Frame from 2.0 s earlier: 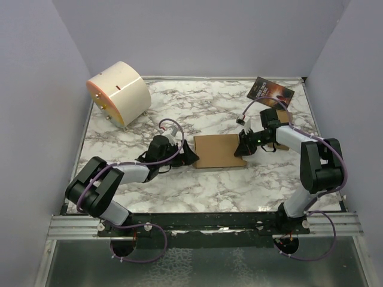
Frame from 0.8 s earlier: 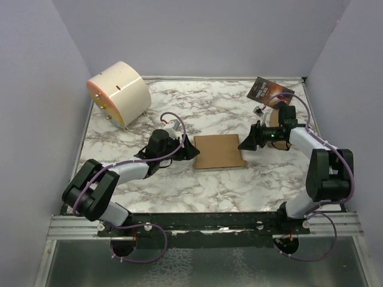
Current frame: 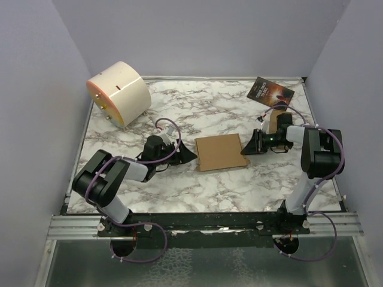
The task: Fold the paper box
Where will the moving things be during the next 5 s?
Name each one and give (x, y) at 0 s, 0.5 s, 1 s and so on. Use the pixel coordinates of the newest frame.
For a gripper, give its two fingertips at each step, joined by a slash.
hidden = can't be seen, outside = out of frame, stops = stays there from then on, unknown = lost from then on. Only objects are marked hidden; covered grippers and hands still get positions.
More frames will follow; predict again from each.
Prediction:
brown paper box: (221, 152) (221, 152) (222, 153) (222, 153) (222, 149) (221, 142) (219, 135) (211, 134) stops
robot's left gripper: (187, 157)/(196, 156) (192, 159)/(201, 156) (197, 158)/(205, 155) (202, 159)/(208, 156) (205, 157)/(208, 155) (204, 154)/(206, 151) (202, 139)/(205, 135) (199, 139)/(201, 133) (199, 139)/(201, 134) (198, 140)/(201, 130) (187, 139)/(192, 124)
robot's right gripper: (242, 153)/(244, 153) (243, 153)/(244, 153) (244, 153)/(245, 153) (245, 153)/(245, 153) (245, 152)/(246, 153) (251, 141)/(255, 137) (238, 152)/(239, 126) (220, 161)/(220, 138) (215, 146)/(218, 132) (216, 141)/(218, 134) (219, 139)/(222, 131)

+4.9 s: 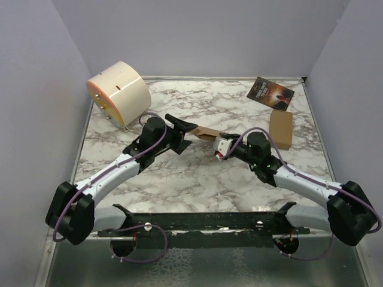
brown paper box: (211, 135) (220, 127) (221, 152) (221, 158) (223, 160) (222, 161) (213, 165) (209, 167) (207, 167) (206, 167) (203, 166)
robot's left gripper: (191, 140)/(196, 125) (167, 134)/(180, 129) (168, 154)/(181, 151) (184, 162)/(197, 156) (192, 158)/(204, 152) (196, 157)/(208, 153) (185, 140)/(197, 136) (177, 140)/(190, 141) (182, 163)/(194, 163) (186, 163)/(191, 162) (184, 163)/(187, 163)
robot's right gripper: (217, 141)/(220, 133) (218, 126)/(222, 120) (221, 145)/(224, 145) (221, 144)/(230, 144) (238, 137)/(241, 135) (233, 155)/(233, 154) (219, 167)/(219, 164) (226, 143)/(229, 135) (223, 154)/(230, 152) (222, 153)/(229, 154) (222, 154)/(228, 157)

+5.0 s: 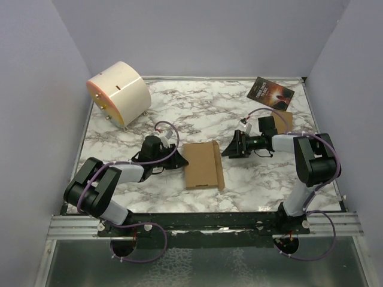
robot's left gripper: (184, 163)/(187, 163) (181, 164)/(183, 164) (180, 165)/(182, 165) (180, 165)/(182, 165) (180, 166)/(182, 165) (182, 167)/(183, 166) (182, 166)/(184, 165) (184, 161)/(187, 160) (186, 153)/(189, 153) (188, 148)/(191, 147) (188, 148)/(191, 147)
robot's right gripper: (222, 154)/(228, 157) (219, 156)/(224, 159) (213, 157)/(218, 160) (208, 161)/(213, 162) (205, 161)/(211, 159) (204, 160)/(209, 157) (204, 158)/(211, 153) (220, 148)/(225, 142) (215, 134)/(217, 128) (221, 146)/(223, 142) (223, 146)/(224, 144)

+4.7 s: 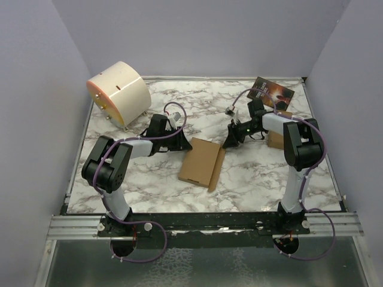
robot's left gripper: (188, 148)/(191, 147) (188, 148)/(191, 147) (188, 148)/(191, 147) (188, 148)/(191, 147) (188, 147)/(191, 147) (189, 147)/(192, 146) (188, 146)/(191, 146) (188, 146)/(191, 145) (188, 147)/(191, 146) (174, 135)/(180, 134) (165, 160)/(166, 159)
robot's right gripper: (223, 147)/(225, 144) (223, 147)/(224, 146) (224, 147)/(224, 146) (224, 147)/(225, 145) (224, 148)/(224, 147) (224, 149)/(224, 148) (224, 152)/(224, 151) (224, 154)/(224, 153) (227, 145)/(229, 139) (240, 173)/(235, 152) (230, 185)/(227, 181)

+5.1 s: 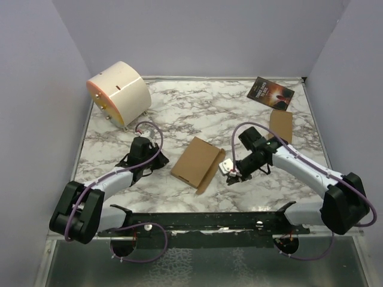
brown paper box: (198, 164) (202, 161) (201, 157) (201, 157) (201, 157) (201, 157) (201, 157) (201, 156) stops
robot's left gripper: (168, 161)/(169, 160) (182, 167)/(183, 167) (180, 160)/(182, 160) (167, 151)/(182, 152) (174, 158)/(187, 158) (178, 159)/(190, 159) (182, 157)/(192, 157) (183, 157)/(189, 158) (183, 155)/(188, 156) stops
robot's right gripper: (228, 184)/(227, 182) (216, 168)/(216, 167) (216, 163)/(216, 161) (225, 173)/(222, 160) (225, 189)/(220, 176) (221, 185)/(217, 175) (219, 180)/(217, 175) (218, 178)/(217, 176) (216, 176)/(216, 175) stops

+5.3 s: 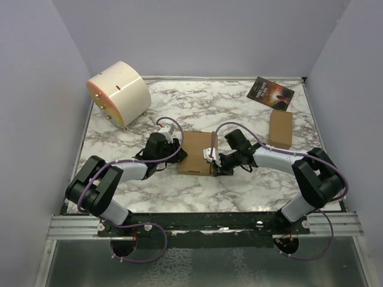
brown paper box: (198, 153) (199, 154) (199, 154) (200, 154) (201, 155) (202, 155) (202, 155) (202, 155) (204, 156) stops
robot's left gripper: (181, 154)/(186, 154) (181, 154)/(186, 154) (182, 154)/(187, 154) (183, 154)/(188, 154) (186, 153)/(191, 153) (179, 153)/(188, 154) (179, 156)/(183, 156) (183, 168)/(183, 168) (182, 172)/(182, 172) (179, 159)/(180, 159) (185, 142)/(187, 142)
robot's right gripper: (213, 175)/(213, 174) (212, 175)/(212, 174) (212, 176)/(211, 175) (210, 177)/(210, 176) (209, 178)/(209, 177) (212, 176)/(211, 172) (220, 160)/(220, 156) (216, 126)/(216, 125) (215, 131)/(215, 131) (222, 145)/(223, 144) (227, 166)/(227, 165)

